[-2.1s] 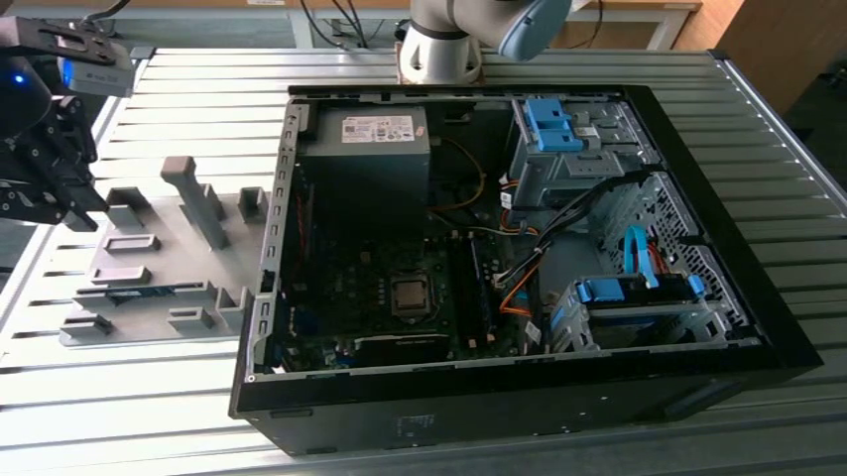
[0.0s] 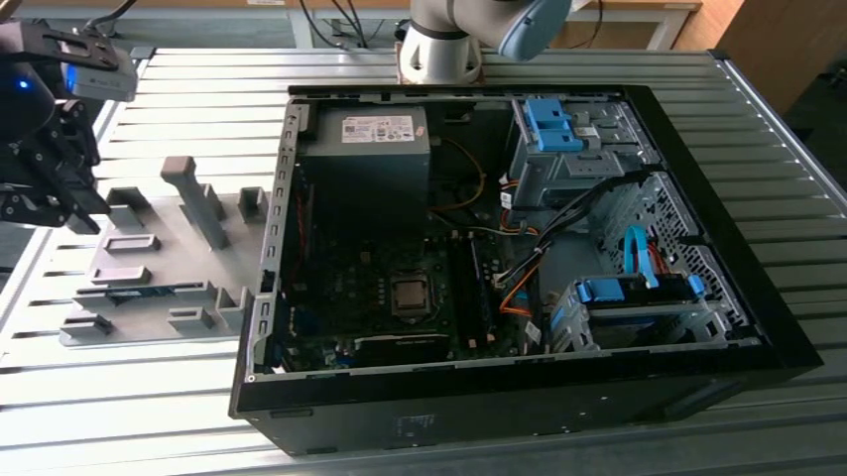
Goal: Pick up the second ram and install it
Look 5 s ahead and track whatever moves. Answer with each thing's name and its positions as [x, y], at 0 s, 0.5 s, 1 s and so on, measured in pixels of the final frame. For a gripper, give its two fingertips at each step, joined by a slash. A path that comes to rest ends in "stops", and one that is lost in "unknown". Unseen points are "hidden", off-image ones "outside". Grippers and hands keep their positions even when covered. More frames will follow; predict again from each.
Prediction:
gripper: [101, 217]/[91, 235] [103, 223]/[94, 241] [106, 232]/[97, 250] [107, 237]/[98, 255] [110, 241]/[101, 259] [114, 246]/[105, 264] [118, 251]/[109, 269] stops

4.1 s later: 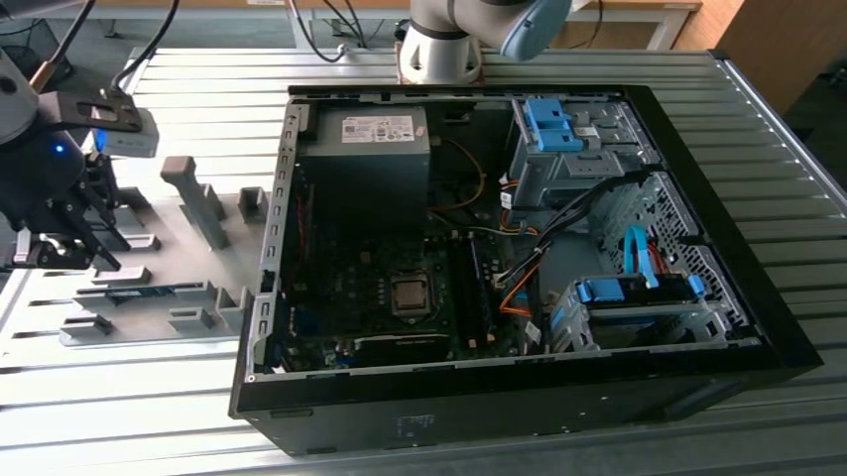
gripper: [119, 252]/[111, 270] [120, 253]/[112, 271] [120, 254]/[112, 271] [121, 254]/[113, 272] [121, 255]/[113, 272] [122, 255]/[114, 273] [123, 258]/[115, 276] [126, 265]/[118, 283] [129, 267]/[122, 285] [130, 271]/[122, 288] [131, 279]/[124, 297]

